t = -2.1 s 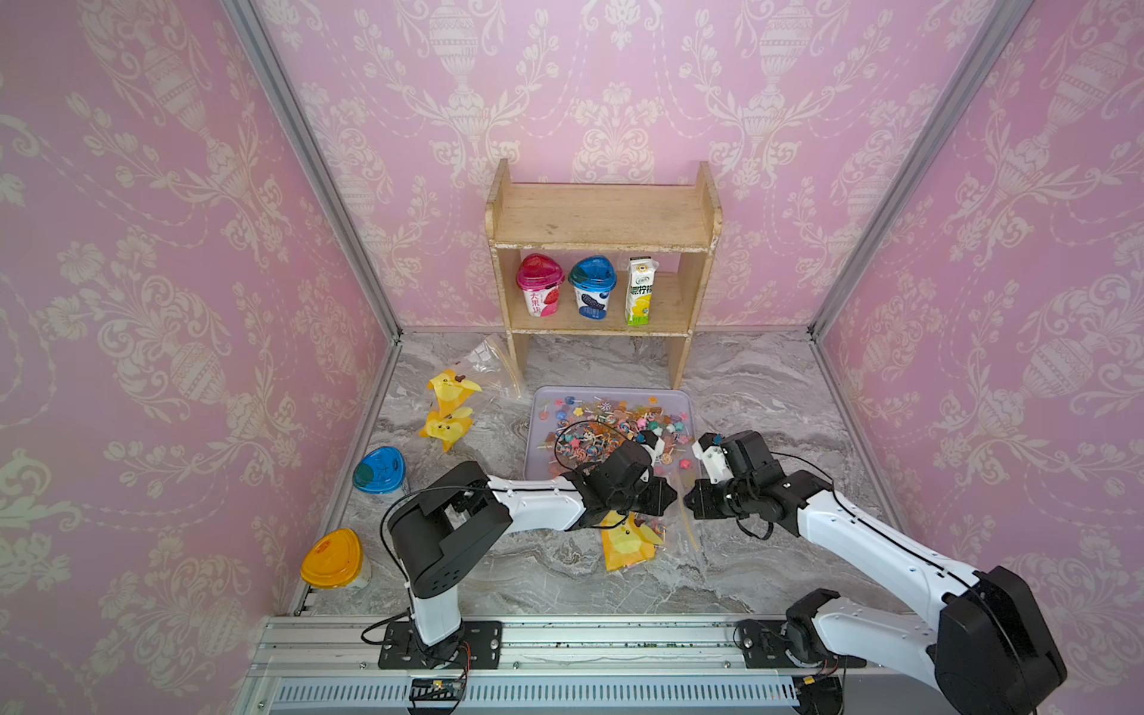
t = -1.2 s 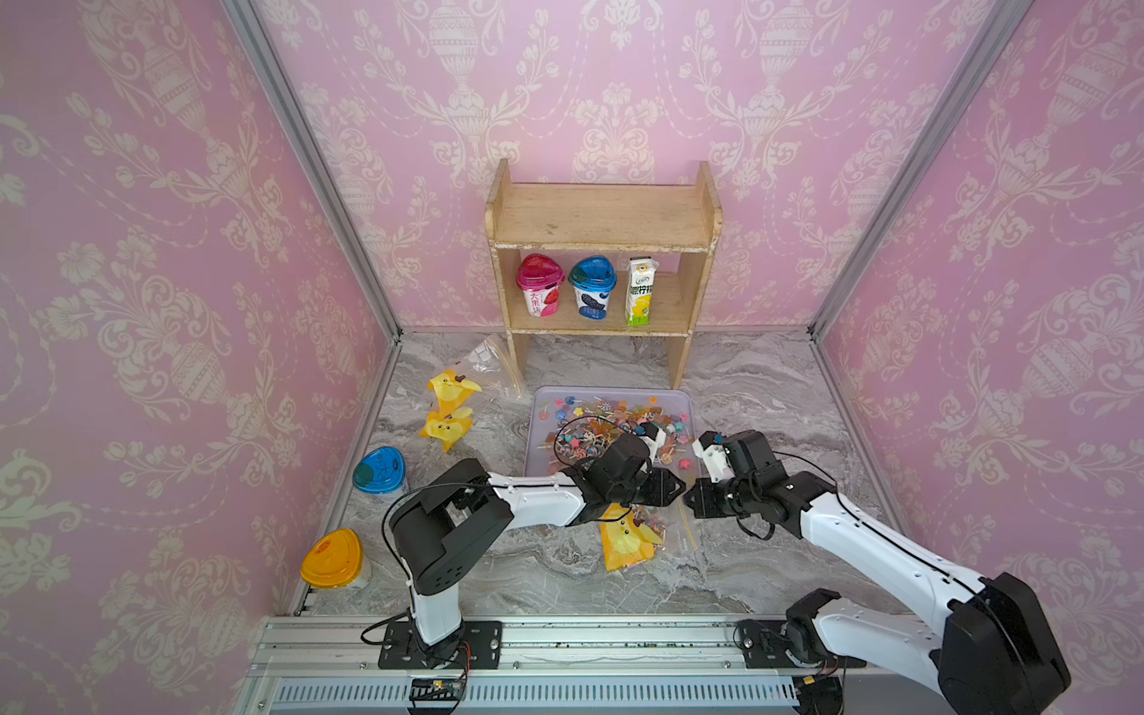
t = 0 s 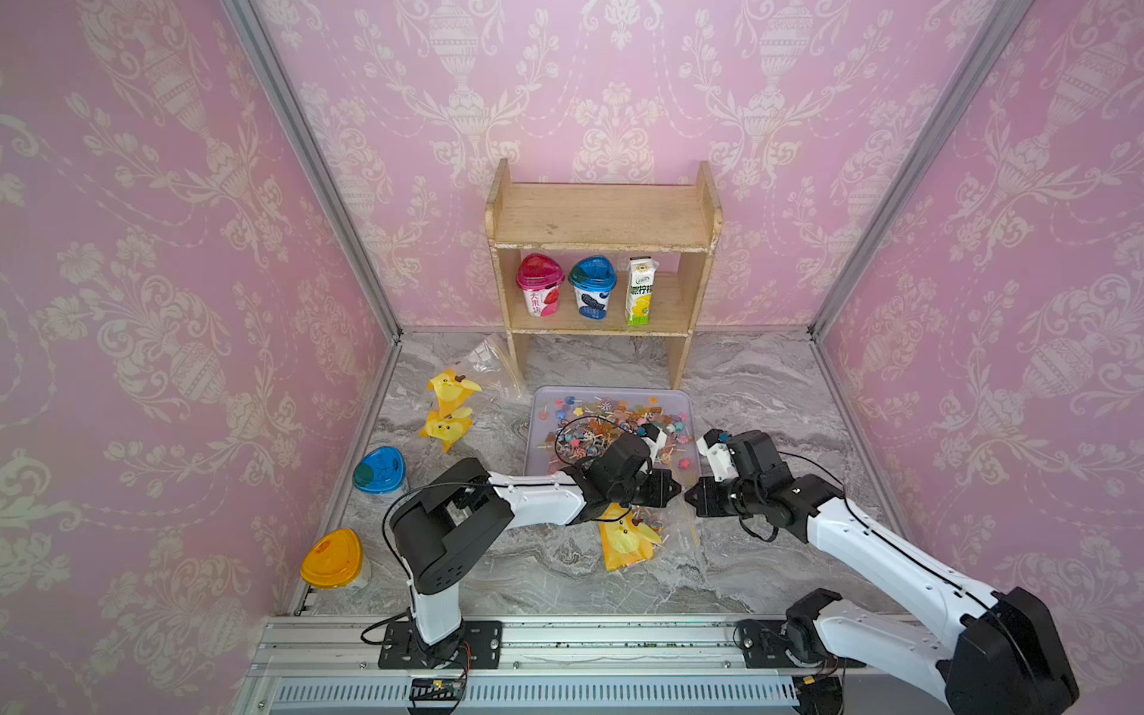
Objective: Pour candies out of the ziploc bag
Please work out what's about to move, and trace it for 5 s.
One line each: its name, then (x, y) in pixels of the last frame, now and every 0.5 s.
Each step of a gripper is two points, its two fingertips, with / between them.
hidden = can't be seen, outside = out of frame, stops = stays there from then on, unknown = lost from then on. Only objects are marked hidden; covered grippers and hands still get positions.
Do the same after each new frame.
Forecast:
robot's left gripper: (680, 490)/(680, 490) (673, 491)/(673, 491) (665, 495)/(665, 495) (670, 489)/(671, 489) (670, 489)/(671, 489) (670, 489)/(670, 489) (652, 486)/(652, 486) (659, 480)/(663, 481) (672, 483)/(680, 485) stops

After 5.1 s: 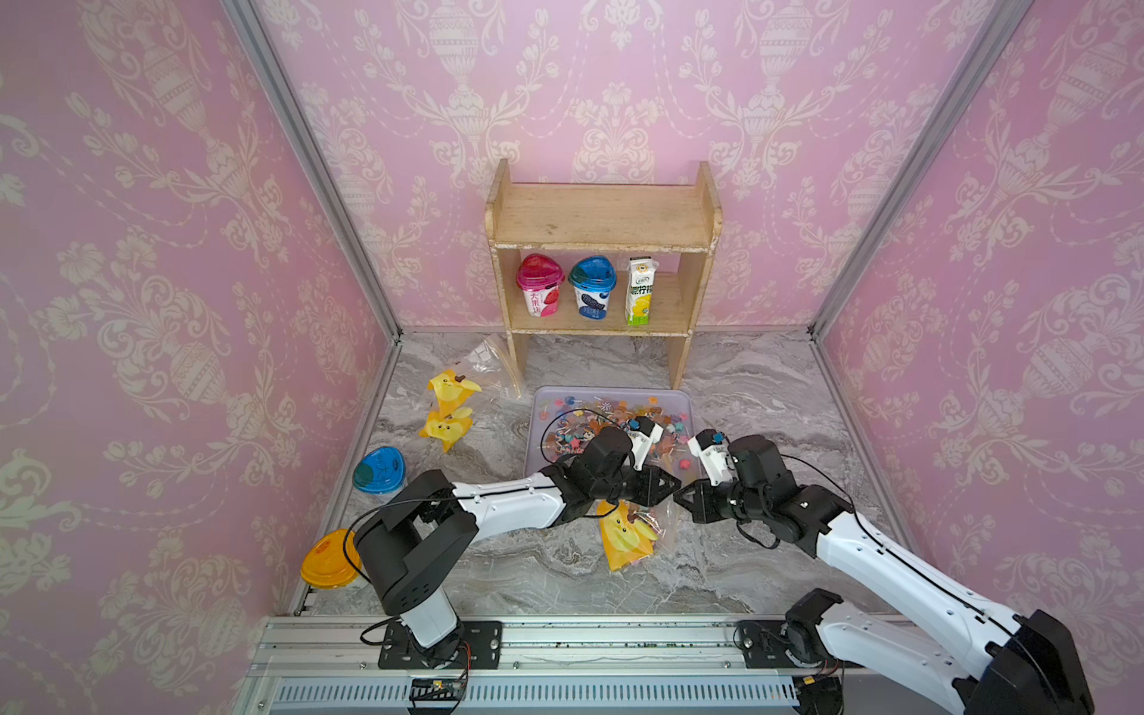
robot's left gripper: (673, 484)/(680, 486) (664, 492)/(674, 494) (668, 487)/(677, 489) (672, 483)/(678, 484) (676, 483)/(676, 483) (668, 485)/(668, 485) (661, 483)/(661, 483) (661, 483)/(661, 483) (662, 482)/(662, 482) (656, 486)/(656, 486) (652, 485)/(652, 485)

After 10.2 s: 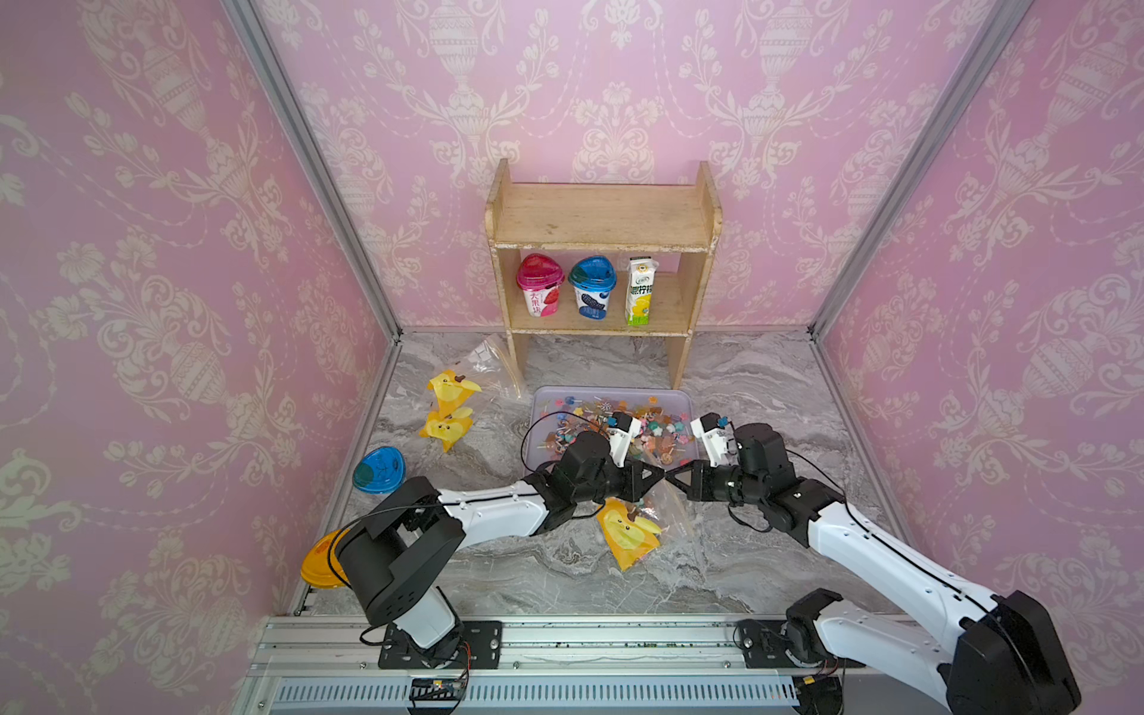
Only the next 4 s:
robot's left gripper: (659, 473)/(664, 474) (662, 472)/(662, 472) (653, 477)/(654, 477) (635, 484)/(635, 484) stops
robot's right gripper: (666, 475)/(666, 475) (667, 473)/(667, 473) (674, 469)/(675, 469) (674, 463)/(680, 463) (646, 486)/(653, 483) (646, 479)/(653, 476) (646, 474)/(655, 470) (647, 475)/(647, 475) (660, 463)/(661, 463)

